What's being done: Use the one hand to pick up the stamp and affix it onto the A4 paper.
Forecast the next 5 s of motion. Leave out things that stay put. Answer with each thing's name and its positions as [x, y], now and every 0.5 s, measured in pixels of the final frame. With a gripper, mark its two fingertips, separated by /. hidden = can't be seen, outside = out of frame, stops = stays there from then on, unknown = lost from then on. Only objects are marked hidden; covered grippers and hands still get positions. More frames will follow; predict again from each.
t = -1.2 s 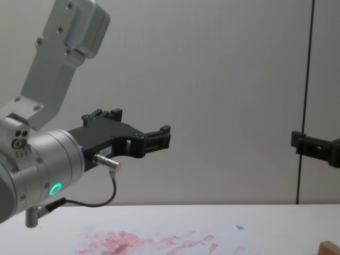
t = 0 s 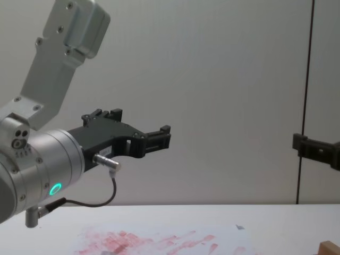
wooden stamp: [329, 251] [329, 251] [329, 251] [329, 251] [329, 251] [329, 251] [329, 251] [325, 248] [280, 215] [235, 223] [221, 249]
right gripper: [296, 142]/[339, 133] outside outside outside [333, 254]/[339, 247] [313, 254]/[339, 251] [315, 254]/[336, 251] [313, 249]/[333, 245] [268, 212]/[287, 208] [223, 222]/[242, 218] [210, 251]/[228, 248]

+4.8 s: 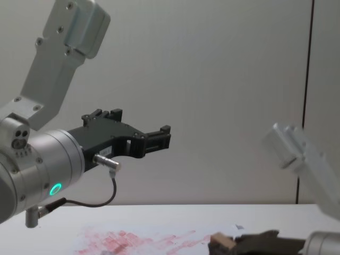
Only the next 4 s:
wooden stamp: [223, 247] [218, 253] [224, 254] [241, 229] [258, 204] hidden hidden [336, 236] [330, 245]
right gripper: [211, 249]/[229, 244] [208, 254]/[225, 254] [214, 254]/[232, 254] [230, 228]/[248, 227] [246, 201]/[265, 199] outside outside [329, 239]/[339, 235] [320, 247]/[339, 242]

